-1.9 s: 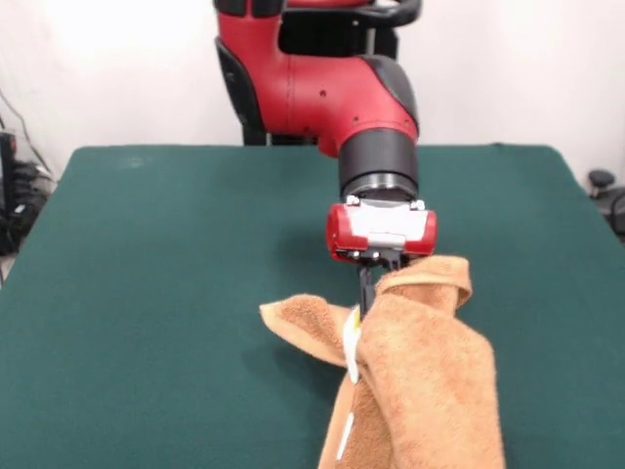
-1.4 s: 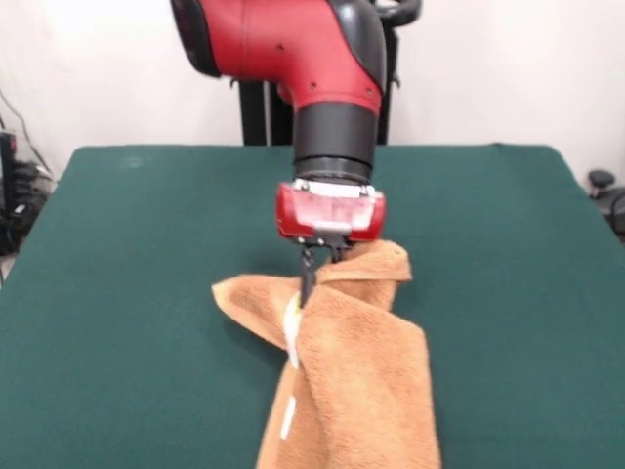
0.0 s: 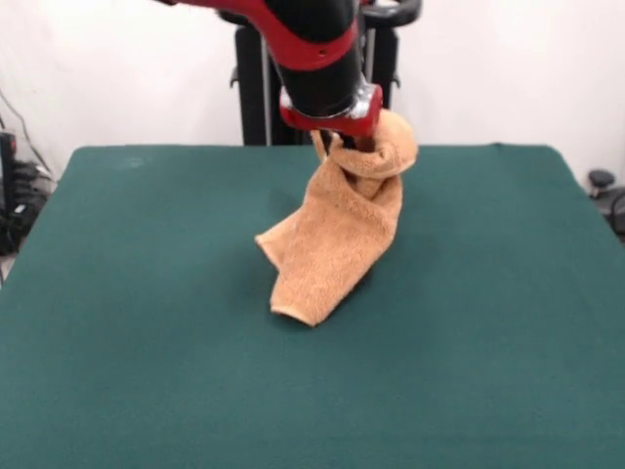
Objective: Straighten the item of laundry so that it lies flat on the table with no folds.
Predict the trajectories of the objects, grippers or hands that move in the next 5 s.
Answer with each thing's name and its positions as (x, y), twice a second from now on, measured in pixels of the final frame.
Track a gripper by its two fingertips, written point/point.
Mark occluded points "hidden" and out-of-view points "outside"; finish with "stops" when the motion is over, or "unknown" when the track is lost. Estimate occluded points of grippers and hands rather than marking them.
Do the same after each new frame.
orange towel: (340, 221) (361, 193) (382, 157) (396, 135) (427, 163) (453, 193) stops
gripper: (345, 161)/(342, 160) (366, 139)/(364, 138) (388, 93)/(386, 93) (392, 83)/(386, 82) (398, 96)/(367, 89) (390, 143)/(358, 135) (376, 234)/(339, 225) (392, 237)/(354, 227) (394, 217)/(359, 208) (393, 206)/(362, 196) (374, 209)/(347, 198)

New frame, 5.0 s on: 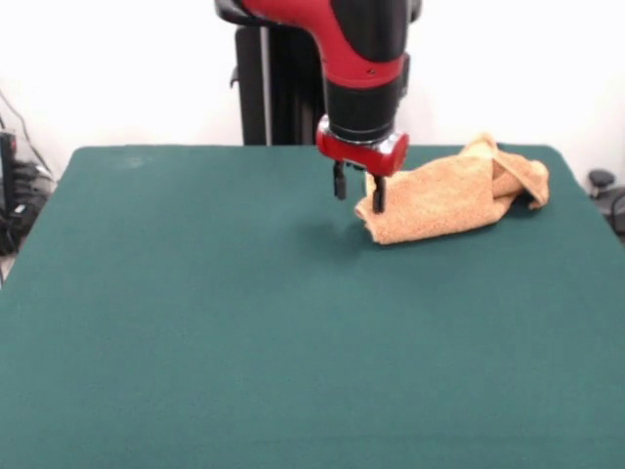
orange towel: (453, 193) (453, 194) (453, 195) (453, 195) (454, 196) (457, 196) (465, 195) (472, 198) (475, 199) (481, 190) (465, 181)
gripper: (374, 209)/(347, 198) (374, 220)/(348, 210) (376, 223)/(352, 213) (378, 224)/(355, 215) (382, 223)/(359, 217) (388, 223)/(367, 218) (459, 218)/(435, 216) (480, 217)/(480, 217) (480, 220)/(479, 220) (486, 192)/(486, 192) (480, 153)/(479, 153)

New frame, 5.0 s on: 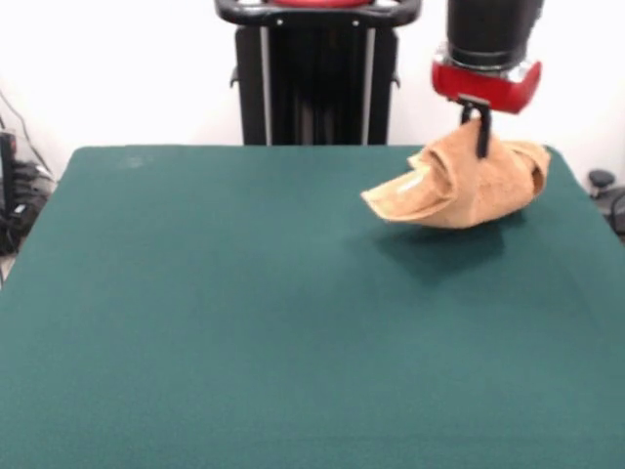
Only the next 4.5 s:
orange towel: (465, 181) (406, 200) (365, 164) (316, 166) (256, 211) (193, 261) (187, 279) (191, 291) (222, 284) (260, 253)
gripper: (480, 153)/(479, 153) (415, 165)/(415, 165) (382, 115)/(382, 115) (334, 22)/(334, 22) (261, 164)/(260, 163) (190, 220)/(189, 219) (194, 234)/(194, 234) (220, 249)/(219, 249) (250, 254)/(250, 253) (296, 210)/(296, 210)

